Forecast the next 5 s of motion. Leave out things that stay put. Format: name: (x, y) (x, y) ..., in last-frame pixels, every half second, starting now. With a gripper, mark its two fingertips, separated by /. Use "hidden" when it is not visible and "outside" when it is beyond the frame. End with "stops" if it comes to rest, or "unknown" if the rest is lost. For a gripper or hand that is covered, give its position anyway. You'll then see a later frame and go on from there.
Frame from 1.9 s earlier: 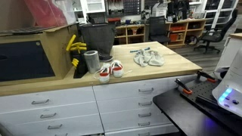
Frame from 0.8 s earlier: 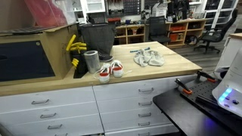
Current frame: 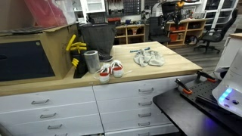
gripper: (176, 29)/(165, 32) (176, 29)/(165, 32) (175, 36)/(163, 39) (170, 46)/(158, 48) (170, 46)/(157, 48) (164, 51)/(153, 52) (156, 56)/(145, 57) (154, 59)/(143, 59) (154, 60)/(144, 60) stops

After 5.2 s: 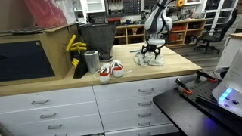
light grey cloth: (149, 58) (149, 58) (149, 58) (149, 58) (149, 59) (149, 61) (151, 63) stops
gripper: (155, 59)/(145, 58) (155, 58)/(146, 57) (152, 59)/(148, 59) (150, 59)/(149, 59) (149, 58)/(148, 58) (148, 58)/(147, 58) (152, 61)/(151, 61) (159, 60)/(151, 61) (161, 55)/(150, 54) (161, 54)/(151, 53) (161, 54)/(152, 53)

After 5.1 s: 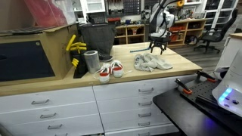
gripper: (161, 55)/(152, 53) (159, 56)/(153, 55) (155, 56)/(155, 55) (158, 54)/(158, 54) (161, 49)/(161, 49) (163, 46)/(163, 45) (167, 46)/(167, 46) (169, 47)/(166, 47) (159, 49)/(151, 49) (151, 52)/(140, 52) (149, 52)/(139, 53)

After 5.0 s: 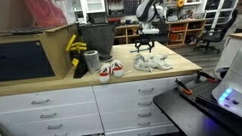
gripper: (149, 52)/(139, 53) (148, 55)/(138, 55) (147, 55)/(137, 55) (147, 58)/(137, 57) (143, 60)/(138, 60) (139, 60)/(138, 59) (136, 58)/(135, 58) (135, 55)/(134, 55) (136, 54)/(135, 54) (134, 54)/(132, 54) (138, 55)/(131, 55)

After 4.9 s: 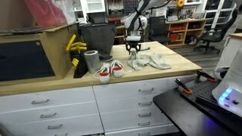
gripper: (137, 55)/(130, 55) (143, 57)/(134, 56) (144, 55)/(135, 53) (148, 55)/(139, 52) (154, 54)/(145, 51) (163, 54)/(153, 53) (166, 59)/(156, 58) (171, 63)/(160, 62) (172, 62)/(161, 62) (174, 62)/(163, 62) (174, 63)/(165, 63)

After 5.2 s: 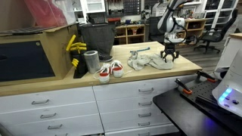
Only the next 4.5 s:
light grey cloth: (149, 61) (150, 61) (154, 61) (156, 61) (154, 60) stops
gripper: (172, 63)/(166, 63) (173, 63)/(172, 63) (182, 61)/(181, 61) (185, 60)/(181, 61) (180, 56)/(170, 57) (175, 54)/(164, 54) (174, 54)/(164, 54) (171, 55)/(166, 56) (172, 54)/(172, 54) (169, 56)/(169, 56)

